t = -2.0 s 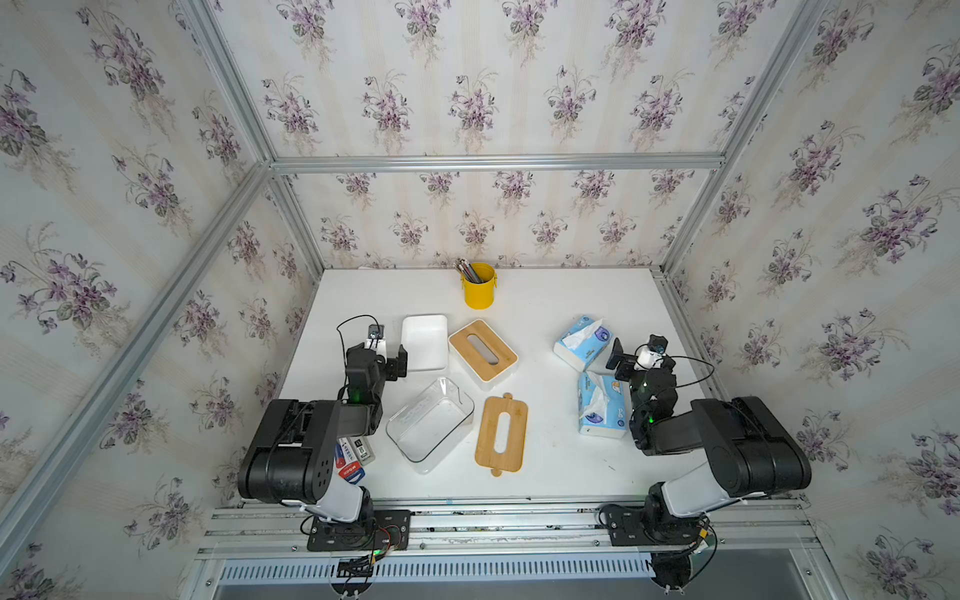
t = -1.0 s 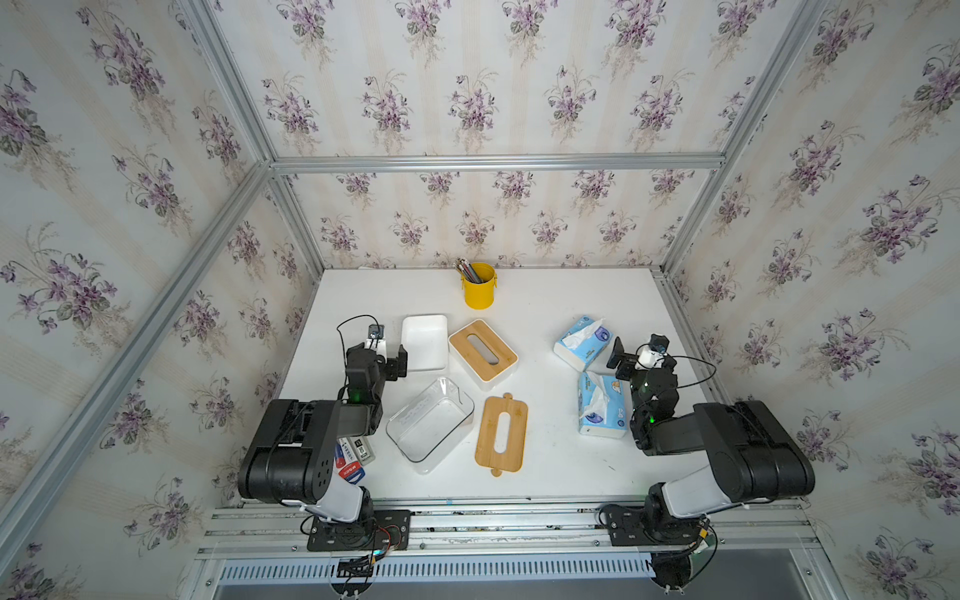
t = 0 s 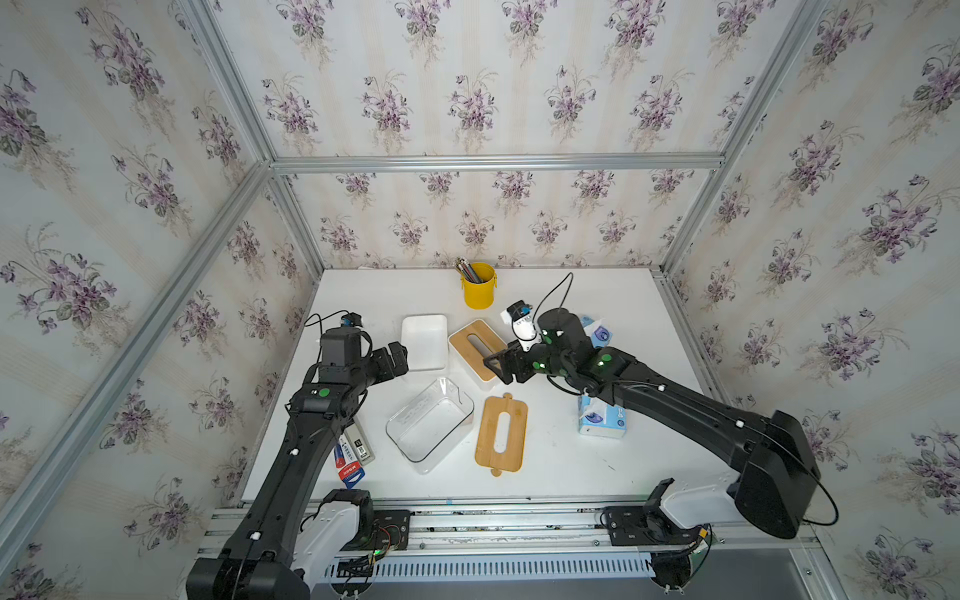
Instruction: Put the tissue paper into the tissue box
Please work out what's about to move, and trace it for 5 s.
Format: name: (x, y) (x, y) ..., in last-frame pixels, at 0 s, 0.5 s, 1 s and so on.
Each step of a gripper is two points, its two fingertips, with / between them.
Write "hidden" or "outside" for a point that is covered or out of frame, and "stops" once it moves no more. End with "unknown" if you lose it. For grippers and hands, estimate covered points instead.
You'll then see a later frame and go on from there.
clear plastic box: (430, 424) (430, 424) (435, 420) (454, 400) (476, 387) (488, 380) stops
slotted wooden lid: (501, 433) (501, 433) (501, 433) (509, 436) (516, 441) stops
white box with wooden top: (483, 351) (483, 351) (483, 351) (487, 347) (495, 342) (500, 338) stops
robot's left gripper: (369, 362)/(405, 350) (366, 367)/(403, 356) (367, 367)/(404, 355) (371, 369)/(407, 358) (382, 371)/(416, 361) (391, 370)/(425, 362) (401, 363)/(436, 358) (407, 361)/(443, 359) stops
robot's right gripper: (486, 360)/(510, 345) (446, 395)/(459, 382) (455, 389)/(461, 384) (481, 375)/(485, 373) (511, 367)/(514, 366) (522, 367)/(530, 366) (536, 361)/(568, 359) (578, 388)/(614, 390) (562, 382)/(596, 379) (562, 397)/(588, 391) (552, 400)/(575, 393)

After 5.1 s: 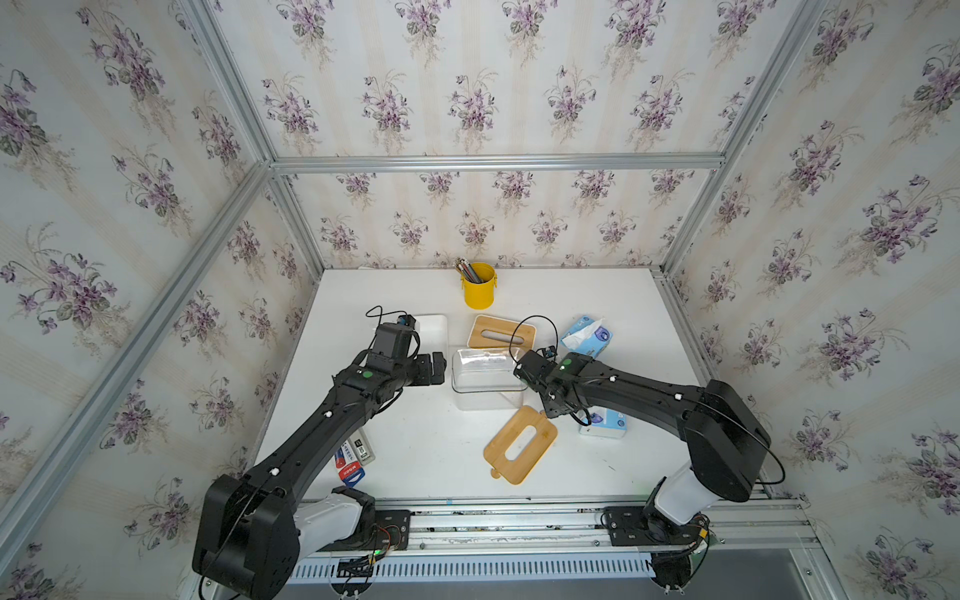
blue tissue pack: (602, 403) (602, 403) (603, 402) (606, 399) (586, 376) (551, 353) (508, 362) (489, 369) stops
robot's right gripper: (558, 403)/(580, 396) (581, 398)/(597, 392) (589, 397)/(592, 396) (587, 392)/(589, 391) (572, 372)/(574, 371) (547, 362)/(548, 360) (504, 375)/(504, 372) (490, 381)/(490, 379) stops

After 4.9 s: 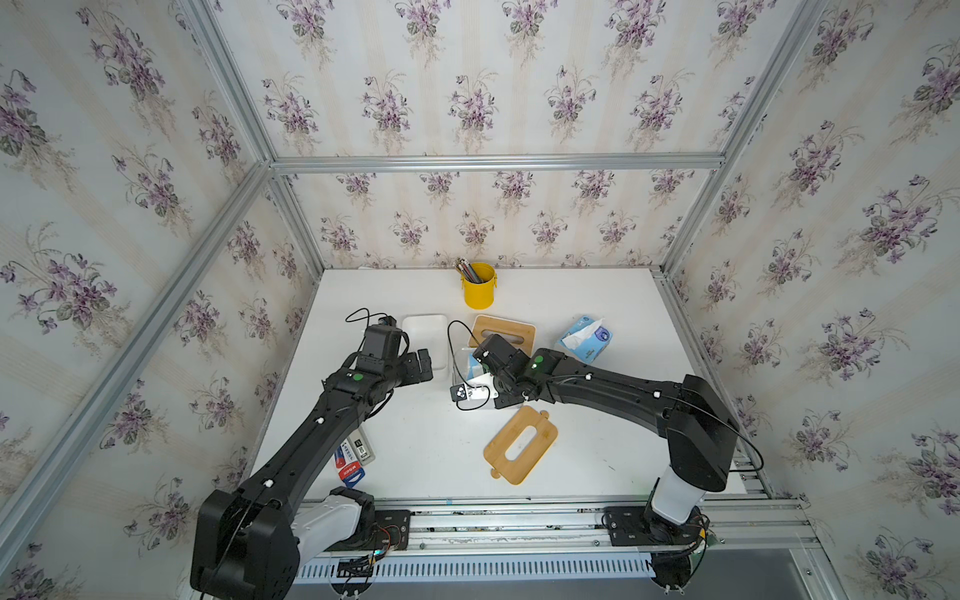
robot's right gripper: (492, 383)/(491, 381) (492, 385)/(491, 377) (488, 381)/(487, 371) (498, 369)/(502, 358) (531, 383)/(550, 369) (528, 429)/(549, 415) (516, 462)/(522, 431) (536, 469)/(534, 436) (539, 470)/(532, 438) (533, 470)/(526, 441) (532, 468)/(528, 445)

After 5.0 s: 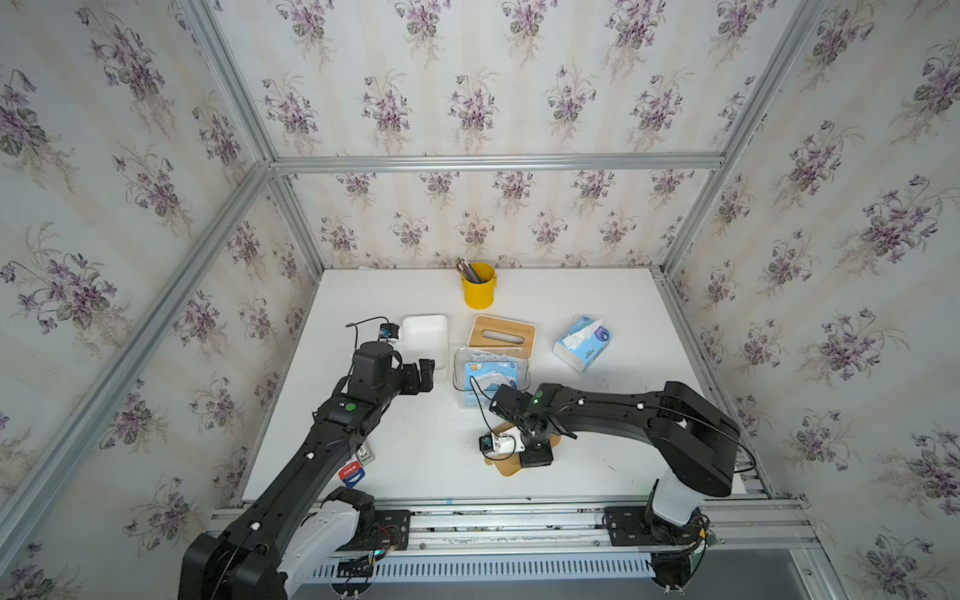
slotted wooden lid: (521, 444) (525, 444) (514, 435) (510, 421) (509, 416) (511, 406) (511, 379) (503, 368) (495, 357) (488, 355) (477, 340)
robot's left gripper: (397, 364)/(433, 363) (397, 363)/(434, 362) (427, 383)/(458, 381) (460, 409)/(480, 407) (485, 409)/(489, 408) (489, 401)/(491, 400) (492, 364)/(494, 363) (471, 342)/(472, 341) (471, 350)/(472, 348) (460, 341)/(461, 339) (462, 346)/(463, 345)
robot's right gripper: (532, 468)/(528, 445) (525, 465)/(523, 447) (514, 459)/(513, 440) (505, 448)/(505, 429) (502, 443)/(503, 424) (504, 444)/(508, 409) (514, 402)/(531, 360) (536, 345)/(564, 332) (542, 352)/(568, 350) (540, 369)/(561, 362) (536, 376)/(552, 367)

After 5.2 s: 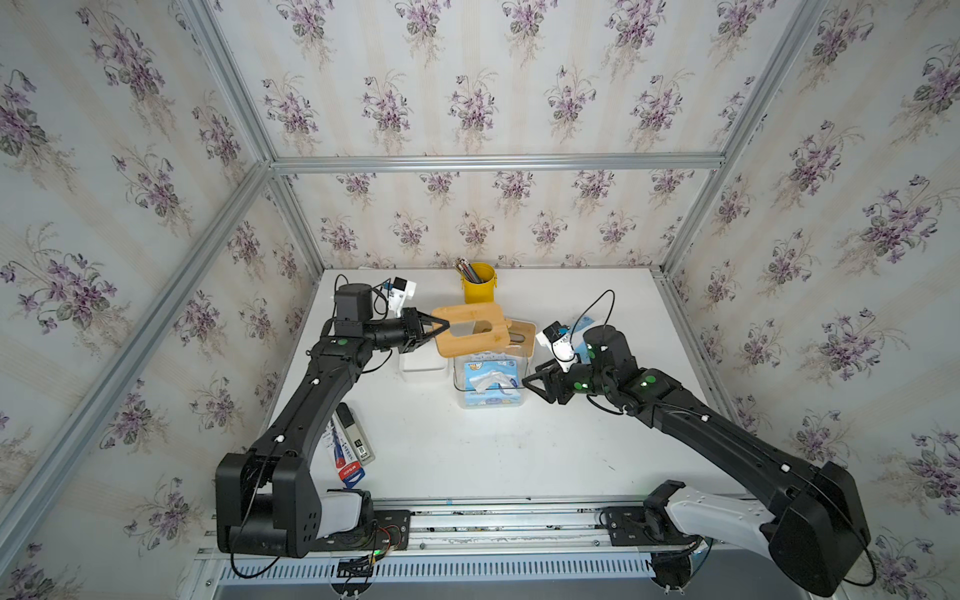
slotted wooden lid: (471, 328) (464, 323) (462, 321) (462, 323) (463, 325) (463, 325) (458, 325) (453, 325) (453, 331) (454, 339) (468, 347)
robot's left gripper: (447, 326)/(449, 325) (437, 315)/(439, 313) (438, 318)/(439, 317) (438, 323)/(440, 321) (439, 323)/(440, 321) (439, 325)/(440, 323) (436, 323)/(438, 321) (429, 323)/(431, 322) (426, 329)/(427, 327) (431, 337)/(433, 335) (444, 342)/(446, 341)
robot's right gripper: (524, 381)/(536, 370) (498, 383)/(508, 371) (496, 388)/(504, 377) (495, 380)/(501, 374) (496, 376)/(502, 369) (499, 368)/(501, 366) (499, 356)/(502, 353) (502, 354)/(510, 345) (500, 347)/(511, 336) (502, 350)/(514, 338) (510, 355)/(523, 345)

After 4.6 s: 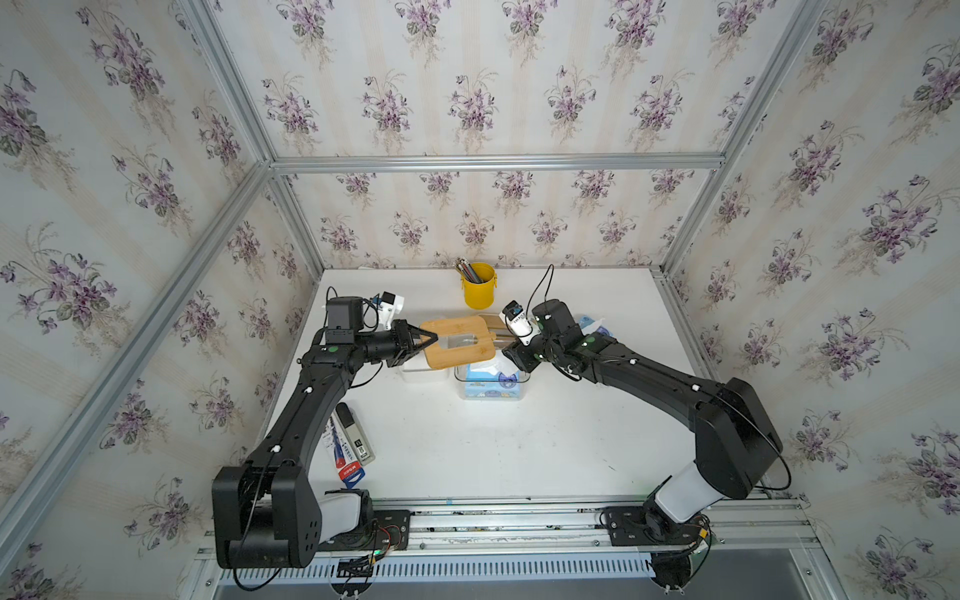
slotted wooden lid: (458, 342) (471, 348) (485, 354) (489, 355) stops
robot's left gripper: (435, 339)/(437, 337) (447, 345)/(449, 343) (463, 349)/(464, 348) (467, 348)/(468, 347) (471, 349)/(472, 347) (476, 349)/(477, 348) (477, 347)/(478, 345) (476, 348)/(478, 346) (474, 349)/(475, 347) stops
robot's right gripper: (503, 353)/(516, 341) (517, 351)/(530, 342) (541, 346)/(557, 341) (542, 351)/(558, 346) (541, 355)/(557, 349) stops

